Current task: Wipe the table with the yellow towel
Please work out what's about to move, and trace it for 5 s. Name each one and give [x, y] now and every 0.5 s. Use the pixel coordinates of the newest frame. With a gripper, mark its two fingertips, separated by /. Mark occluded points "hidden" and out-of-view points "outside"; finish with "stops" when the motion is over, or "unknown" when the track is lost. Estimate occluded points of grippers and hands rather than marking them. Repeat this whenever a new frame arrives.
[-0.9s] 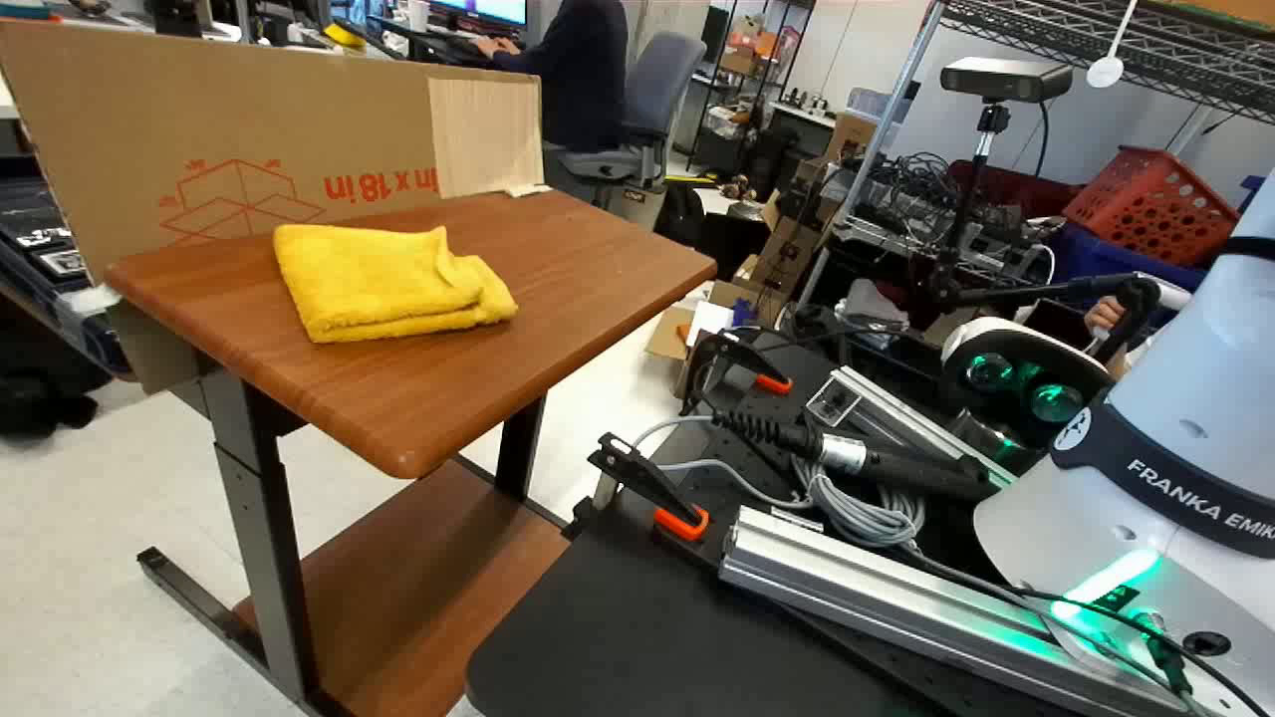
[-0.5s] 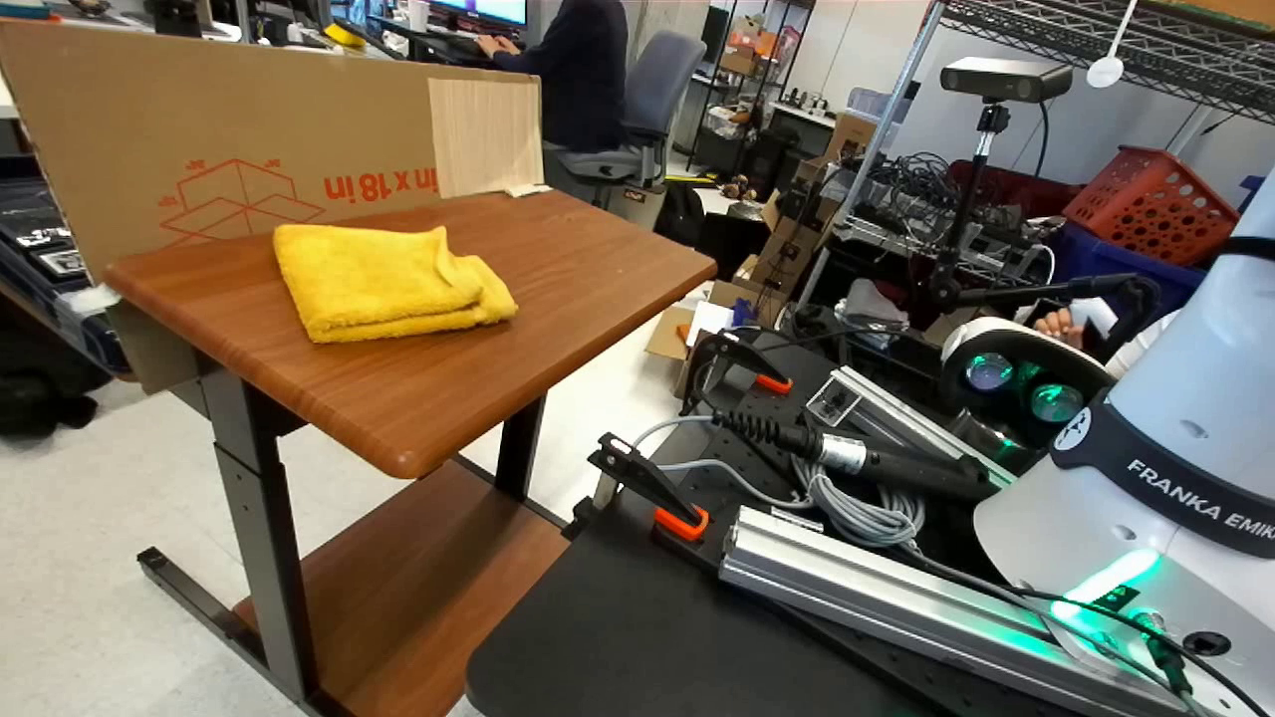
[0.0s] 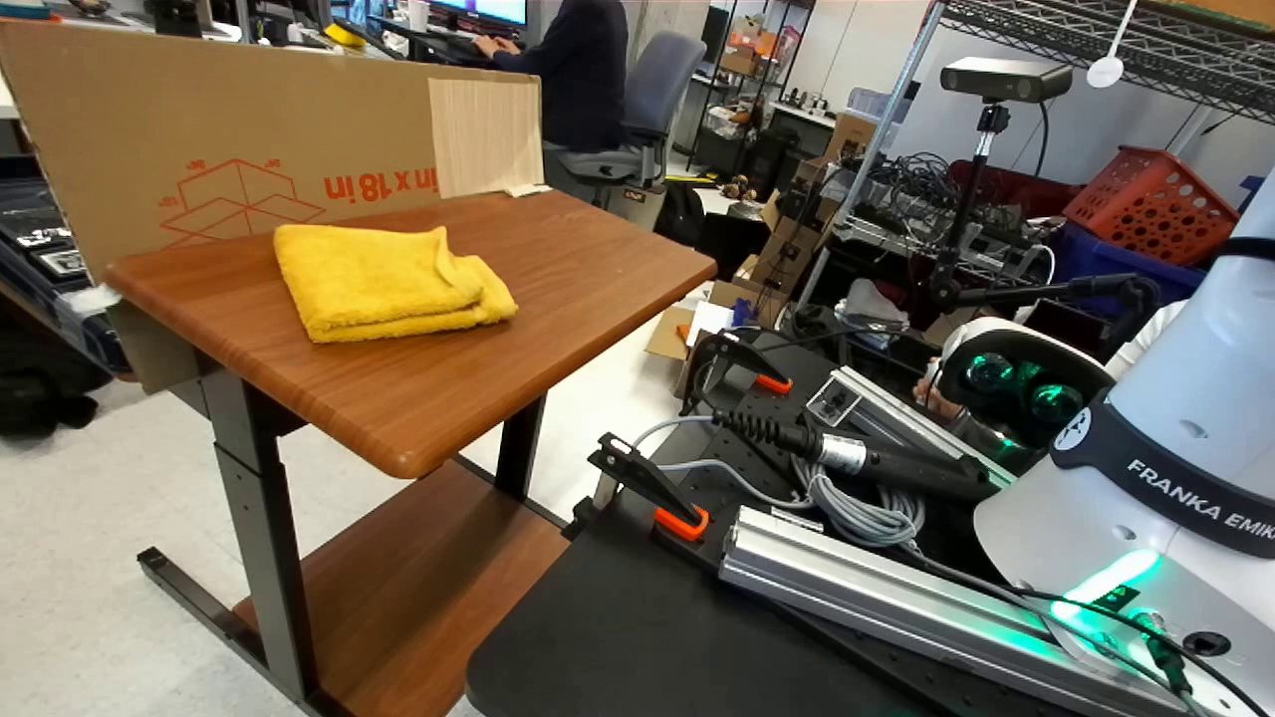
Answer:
yellow towel: [386, 281] [386, 281] [386, 281] [386, 281] [379, 281] [358, 307] [426, 279] [528, 247] [567, 238] [576, 261] [516, 293]
gripper: outside [500, 122]/[395, 106] [466, 211]/[369, 218] [477, 241]/[390, 257] [440, 253]/[348, 256] [420, 311]/[320, 311] [452, 298]/[362, 295] [571, 260]/[511, 249] [607, 255]/[557, 239] [623, 274]/[566, 266] [564, 292]/[491, 294]

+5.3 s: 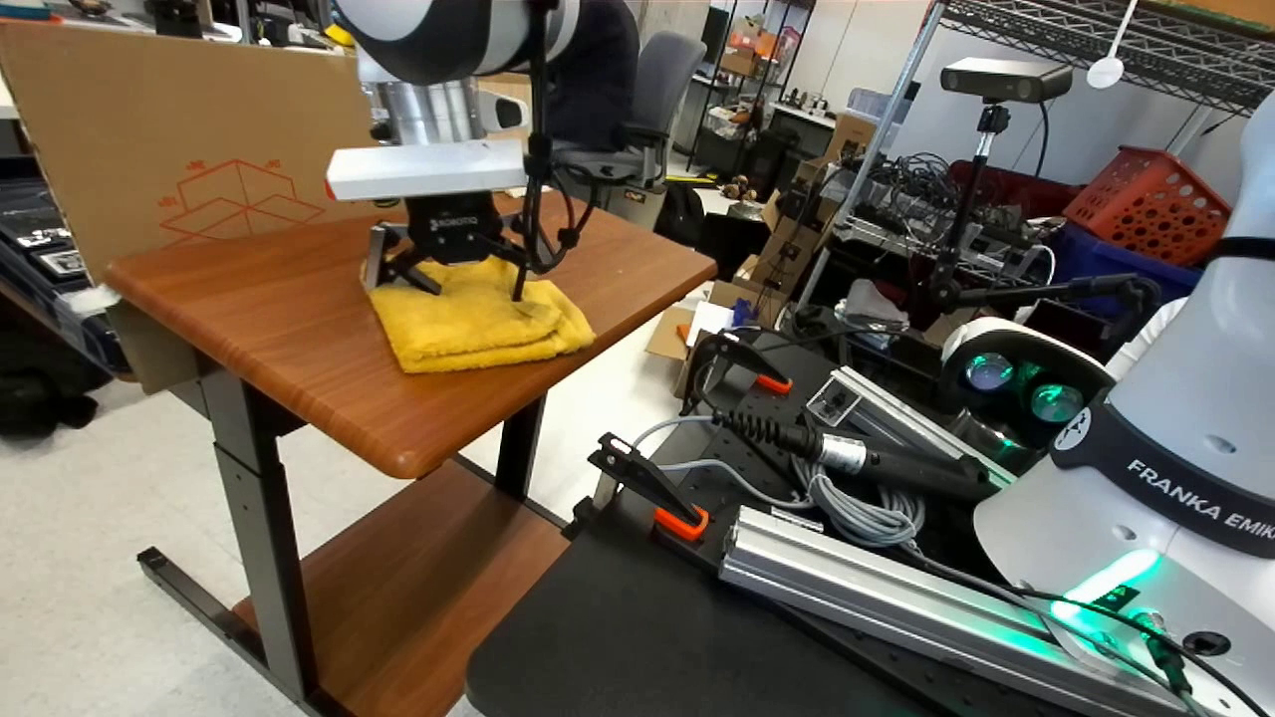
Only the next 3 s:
yellow towel: [474, 311] [380, 333] [373, 268] [480, 226] [555, 222] [552, 246] [550, 263]
gripper: [521, 307]/[437, 318] [435, 324]/[334, 343] [429, 263]/[349, 259] [532, 236]/[479, 225] [601, 237]/[563, 223] [615, 252]/[568, 243] [576, 279]/[512, 276]

